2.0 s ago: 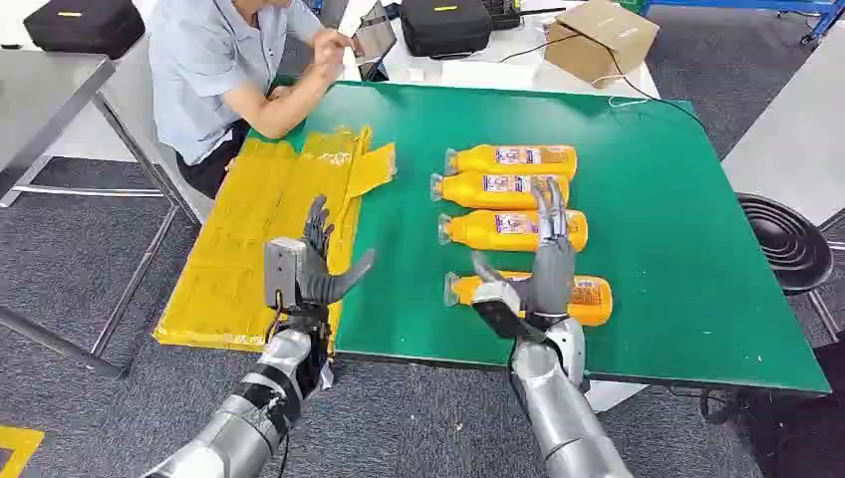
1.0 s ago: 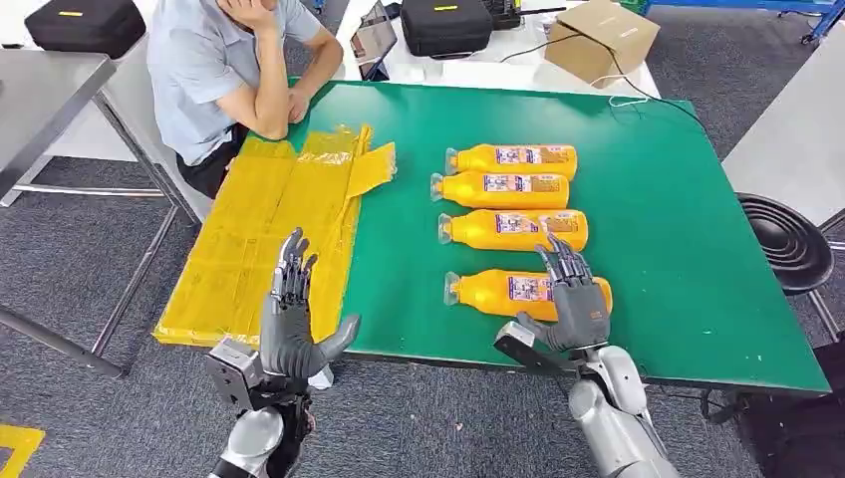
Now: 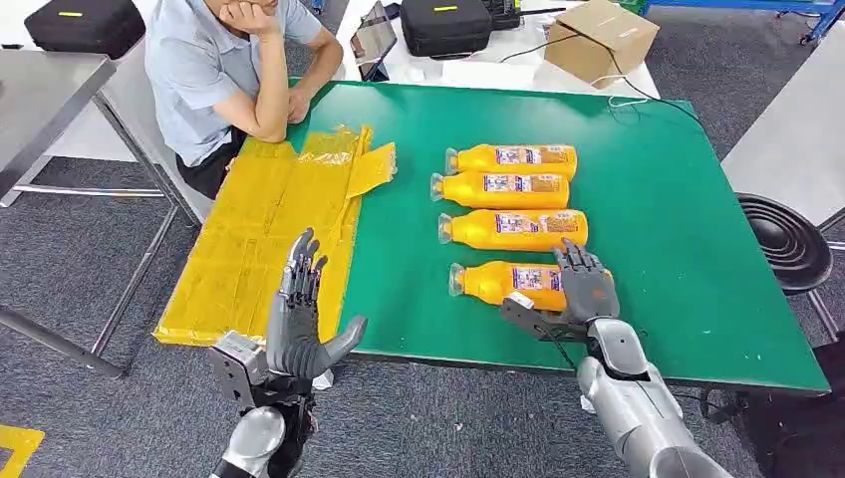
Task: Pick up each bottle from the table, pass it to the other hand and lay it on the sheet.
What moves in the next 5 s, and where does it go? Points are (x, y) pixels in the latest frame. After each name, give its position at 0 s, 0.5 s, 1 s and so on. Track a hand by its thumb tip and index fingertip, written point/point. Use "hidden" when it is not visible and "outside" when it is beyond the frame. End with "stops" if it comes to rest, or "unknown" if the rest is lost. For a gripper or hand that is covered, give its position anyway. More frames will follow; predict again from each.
orange detergent bottle: (535, 287) (537, 281) (539, 276) (507, 268) (469, 251) (412, 265) (372, 272) (362, 270) (362, 281) (363, 292) (365, 283)
left robot hand: (363, 318)/(312, 230) (366, 318)/(316, 229) (368, 318)/(319, 228) (343, 301)/(294, 252) (385, 324)/(354, 260) (385, 311)/(344, 258) (379, 303)/(335, 254) (370, 303)/(331, 250) (376, 307)/(336, 243) (383, 310)/(341, 236) (389, 296)/(343, 253)
right robot hand: (539, 314)/(556, 250) (547, 306)/(563, 253) (554, 298)/(570, 256) (528, 304)/(533, 254) (477, 290)/(490, 230) (425, 303)/(432, 243) (390, 309)/(393, 251) (381, 310)/(384, 254) (387, 320)/(383, 265) (392, 330)/(383, 276) (387, 332)/(391, 275)
human hand on the right: (289, 100)/(285, 123) (291, 102)/(287, 123) (293, 103)/(289, 124) (289, 92)/(281, 112) (224, 119)/(215, 133) (225, 131)/(221, 153) (226, 139)/(225, 165) stops

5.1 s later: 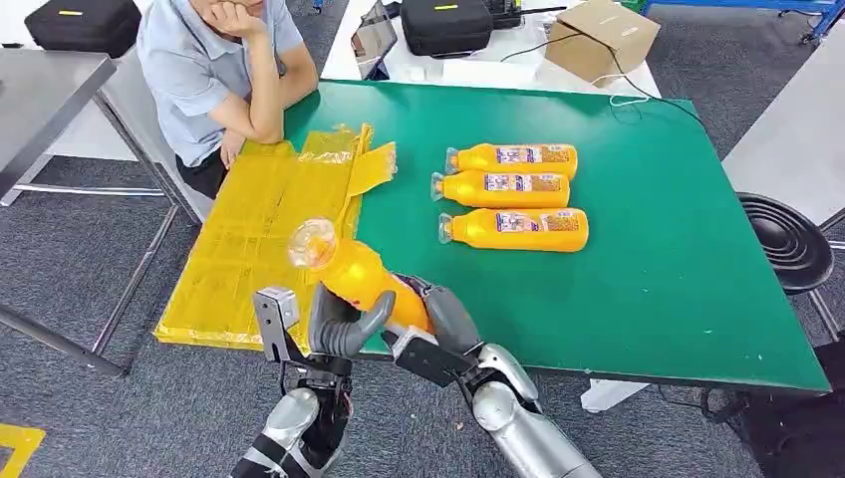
orange detergent bottle: (366, 281) (354, 281) (316, 285) (275, 242) (260, 257) (261, 271) (274, 275) (290, 280) (295, 280) (291, 276) (283, 272)
orange detergent bottle: (515, 230) (515, 230) (515, 230) (515, 230) (515, 230) (515, 230) (515, 230) (515, 230) (522, 270) (526, 292) (526, 296)
left robot hand: (391, 293)/(343, 256) (368, 275)/(321, 260) (341, 287)/(284, 259) (298, 269)/(255, 221) (301, 272)/(277, 229) (305, 287)/(293, 244) (325, 304)/(328, 244) (358, 337)/(369, 262) (372, 307)/(350, 230) (341, 305)/(285, 224) (281, 331)/(198, 243)
right robot hand: (385, 333)/(392, 275) (374, 353)/(387, 263) (382, 380)/(415, 267) (456, 374)/(481, 251) (415, 355)/(476, 248) (396, 345)/(465, 254) (386, 353)/(447, 265) (385, 357)/(442, 271) (388, 362)/(444, 278) (429, 358)/(480, 280) (494, 349)/(536, 279)
human hand on the left: (226, 8)/(206, 9) (228, 7)/(209, 7) (227, 7)/(207, 7) (227, 7)/(207, 7) (223, 5)/(203, 5) (309, 68)/(308, 82) (384, 144)/(391, 159) (426, 181)/(434, 200) (449, 240)/(449, 260) (405, 262)/(400, 288) (318, 257)/(312, 292)

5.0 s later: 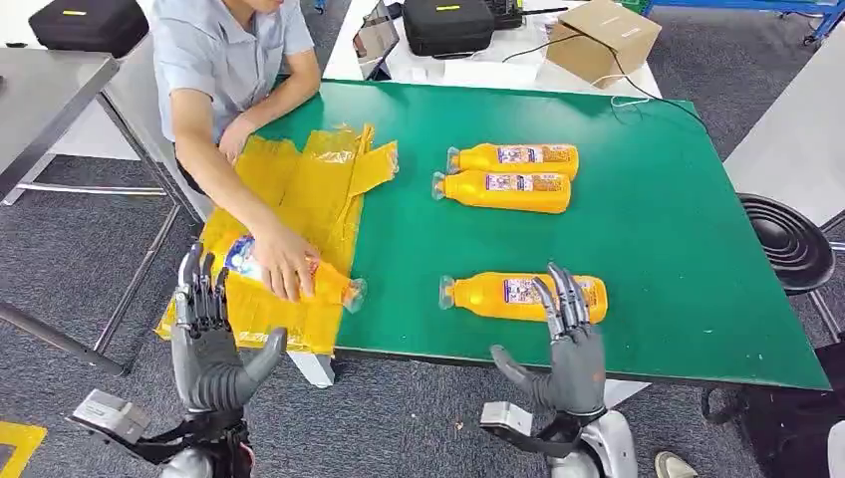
orange detergent bottle: (283, 272) (295, 156) (296, 132) (296, 133) (297, 133) (297, 134) (299, 135) (301, 137) (302, 137) (300, 136) (295, 133)
orange detergent bottle: (526, 296) (524, 296) (524, 289) (525, 286) (525, 285) (526, 284) (533, 288) (559, 297) (570, 302) (554, 294) (528, 267)
black smartphone: hidden hidden hidden hidden (353, 81) (360, 83) (366, 83) (368, 88) (367, 90) stops
left robot hand: (281, 331)/(198, 243) (323, 346)/(245, 245) (361, 347)/(297, 242) (369, 349)/(310, 245) (369, 352)/(313, 248) (370, 355)/(313, 252) (369, 360)/(316, 257) (368, 363)/(315, 259) (365, 363)/(310, 261) (355, 357)/(304, 270) (349, 353)/(309, 284)
right robot hand: (494, 349)/(536, 279) (533, 326)/(556, 253) (522, 316)/(539, 244) (518, 312)/(531, 243) (518, 310)/(528, 244) (519, 310)/(529, 247) (532, 316)/(538, 263) (558, 326)/(566, 276) (569, 331)/(578, 280) (554, 328)/(566, 275) (529, 308)/(548, 255)
human hand on the left: (318, 257)/(312, 292) (335, 147)/(319, 165) (302, 54)/(306, 66) (314, 56)/(325, 66) (341, 82)/(353, 89) (354, 92)/(369, 99) (350, 83)/(370, 100) (355, 88)/(372, 103) stops
human hand on the right: (223, 139)/(226, 164) (225, 80)/(222, 102) (336, 17)/(342, 26) (364, 27)/(373, 36) (365, 55)/(374, 67) (368, 68)/(376, 81) (368, 72)/(377, 86) (374, 76)/(379, 90) (374, 77)/(379, 91) (373, 77)/(376, 91) (366, 73)/(370, 90)

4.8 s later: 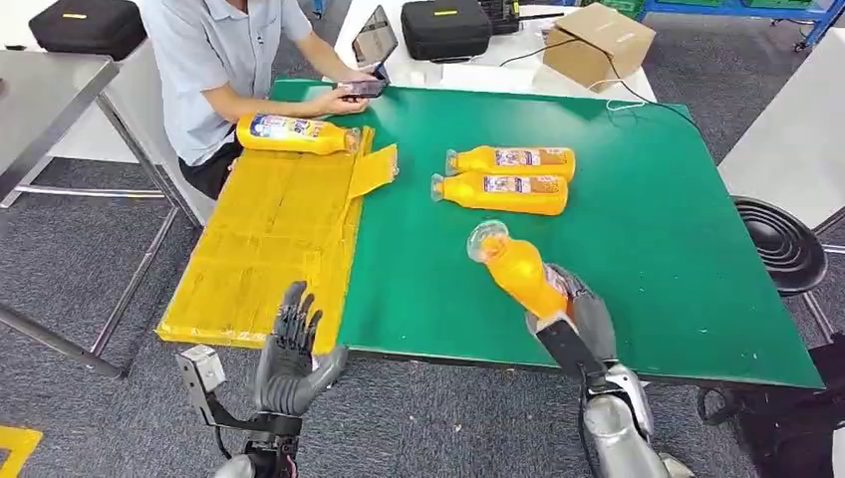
orange detergent bottle: (528, 277) (512, 261) (445, 276) (423, 285) (402, 293) (372, 285) (344, 293) (331, 295) (323, 295) (324, 296) (332, 299)
orange detergent bottle: (502, 191) (503, 190) (503, 190) (503, 190) (503, 190) (503, 190) (503, 190) (503, 189) (503, 188) (505, 208) (509, 243)
left robot hand: (343, 349)/(301, 283) (361, 359)/(322, 285) (382, 366)/(343, 284) (379, 355)/(334, 276) (376, 343)/(325, 268) (384, 345)/(333, 274) (374, 332)/(323, 261) (364, 326)/(313, 259) (356, 322)/(304, 261) (358, 319)/(308, 263) (366, 317)/(321, 265)
right robot hand: (529, 318)/(545, 264) (514, 301)/(534, 247) (453, 316)/(464, 254) (435, 322)/(441, 261) (417, 329)/(418, 268) (394, 321)/(387, 259) (377, 325)/(359, 265) (367, 326)/(347, 267) (360, 325)/(338, 268) (360, 328)/(341, 271) (365, 333)/(352, 277)
human hand on the left: (349, 90)/(367, 104) (353, 92)/(366, 104) (356, 84)/(364, 97) (340, 60)/(348, 74) (324, 36)/(332, 51) (361, 77)/(368, 83) (415, 147)/(416, 162) (437, 167)/(435, 187) (451, 174)/(448, 196) (457, 196)/(452, 217) (458, 227)/(449, 247)

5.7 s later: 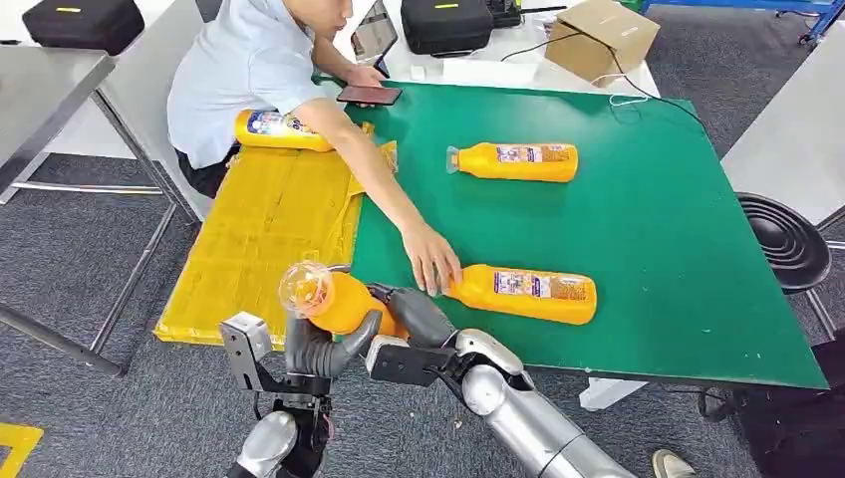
orange detergent bottle: (343, 302) (324, 285) (301, 263) (262, 223) (239, 215) (251, 251) (270, 273) (273, 277) (272, 279) (274, 273) (276, 271)
black smartphone: (368, 95) (369, 94) (370, 94) (369, 93) (366, 93) (363, 95) (360, 96) (355, 96) (349, 92) (367, 87) (370, 91)
left robot hand: (378, 313)/(338, 268) (357, 292)/(303, 256) (335, 269)/(274, 236) (305, 235)/(269, 189) (287, 232)/(272, 182) (293, 274)/(287, 225) (309, 295)/(304, 239) (322, 297)/(317, 234) (338, 298)/(341, 226) (314, 276)/(291, 179) (259, 287)/(229, 161)
right robot hand: (372, 341)/(368, 285) (355, 352)/(350, 276) (342, 362)/(335, 269) (344, 364)/(334, 272) (342, 369)/(328, 278) (339, 374)/(321, 283) (340, 375)/(321, 282) (341, 375)/(322, 281) (346, 378)/(327, 287) (357, 390)/(345, 298) (404, 371)/(404, 279)
human hand on the left: (458, 271)/(446, 288) (397, 178)/(392, 197) (346, 103)/(348, 122) (339, 95)/(342, 110) (342, 92)/(350, 106) (351, 97)/(365, 112) (351, 97)/(364, 113) (355, 91)/(363, 112) (346, 95)/(362, 110) (323, 55)/(331, 69) (375, 143)/(381, 161)
human hand on the right: (383, 77)/(368, 106) (382, 77)/(369, 105) (381, 77)/(370, 104) (376, 78)/(369, 104) (367, 77)/(365, 103) (357, 75)/(360, 103) (356, 77)/(359, 104) (354, 77)/(357, 103) (355, 74)/(358, 100) (370, 73)/(362, 98) (378, 72)/(367, 103)

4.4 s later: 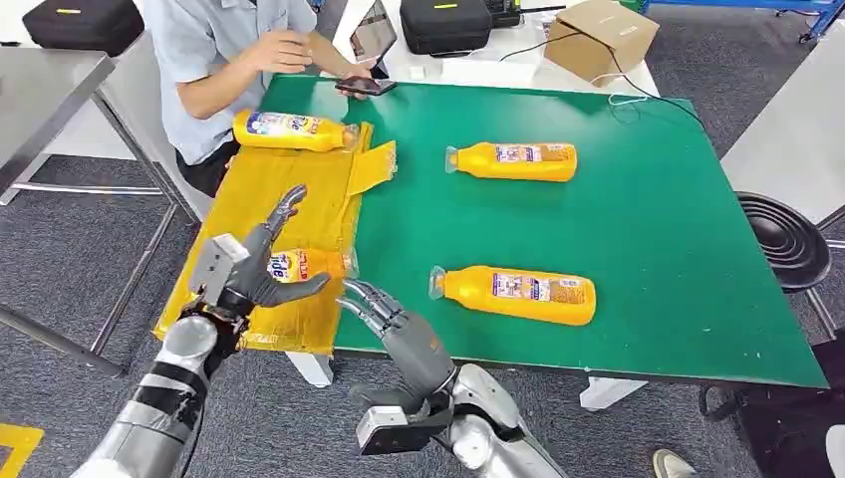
orange detergent bottle: (273, 272) (276, 275) (275, 257) (278, 191) (281, 166) stops
orange detergent bottle: (515, 293) (515, 293) (515, 292) (515, 289) (515, 285) (514, 280) (503, 271) (473, 258) (431, 263) (385, 297) (339, 331)
left robot hand: (327, 277)/(305, 188) (259, 273)/(235, 145) (260, 343)/(206, 223) (273, 342)/(219, 220) (283, 341)/(230, 221) (286, 340)/(236, 220) (289, 327)/(241, 222) (329, 326)/(279, 241) (379, 353)/(333, 261) (381, 353)/(335, 257) (383, 353)/(338, 252)
right robot hand: (353, 391)/(338, 300) (374, 387)/(372, 290) (526, 306)/(531, 231) (526, 321)/(530, 251) (529, 320)/(538, 252) (531, 308)/(542, 254) (523, 301)/(532, 258) (492, 297)/(503, 247) (450, 306)/(458, 242) (420, 333)/(413, 266) (389, 359)/(367, 289)
human hand on the left: (304, 40)/(312, 53) (400, 119)/(408, 136) (273, 240)/(275, 260) (277, 127)/(276, 147) (325, 88)/(333, 106) (349, 90)/(369, 105) (344, 89)/(368, 101) (341, 84)/(356, 94) (355, 87)/(361, 99) (412, 121)/(411, 135) (469, 154)/(461, 172)
human hand on the right: (368, 74)/(360, 98) (378, 71)/(367, 102) (380, 75)/(366, 107) (373, 80)/(359, 104) (368, 78)/(363, 99) (368, 73)/(369, 94) (367, 69)/(371, 92) (370, 65)/(367, 93) (379, 63)/(364, 95) (385, 73)/(372, 95) (391, 83)/(380, 95)

